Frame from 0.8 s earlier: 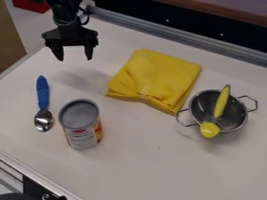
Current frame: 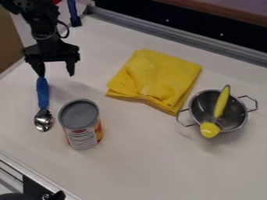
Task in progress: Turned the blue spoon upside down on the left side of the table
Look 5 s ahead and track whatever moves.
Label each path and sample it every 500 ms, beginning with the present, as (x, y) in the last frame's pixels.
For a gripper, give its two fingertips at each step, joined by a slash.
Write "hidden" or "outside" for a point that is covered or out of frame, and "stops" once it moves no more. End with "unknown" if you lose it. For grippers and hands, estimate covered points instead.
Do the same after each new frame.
blue-handled spoon: (43, 104) (43, 104) (43, 104) (43, 104) (44, 103) (32, 89) (31, 79) (46, 75) (60, 74) (44, 65) (45, 74)
black robot gripper: (42, 77)/(71, 76) (31, 90)/(62, 87) (26, 99)/(57, 96) (30, 101)/(58, 96) (34, 96)/(50, 93) (25, 82)/(41, 80) (22, 72)/(37, 69) (30, 70)/(43, 63) (42, 79)/(48, 69) (25, 73)/(28, 61) (26, 76)/(29, 60)

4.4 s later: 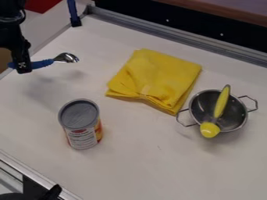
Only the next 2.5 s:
blue-handled spoon: (44, 63) (45, 72) (46, 82) (47, 92) stops
black robot gripper: (25, 73)/(28, 62) (26, 75)/(29, 60) (27, 77)/(30, 58) (28, 79)/(31, 57) (34, 63)/(41, 42) (73, 60)/(89, 45)

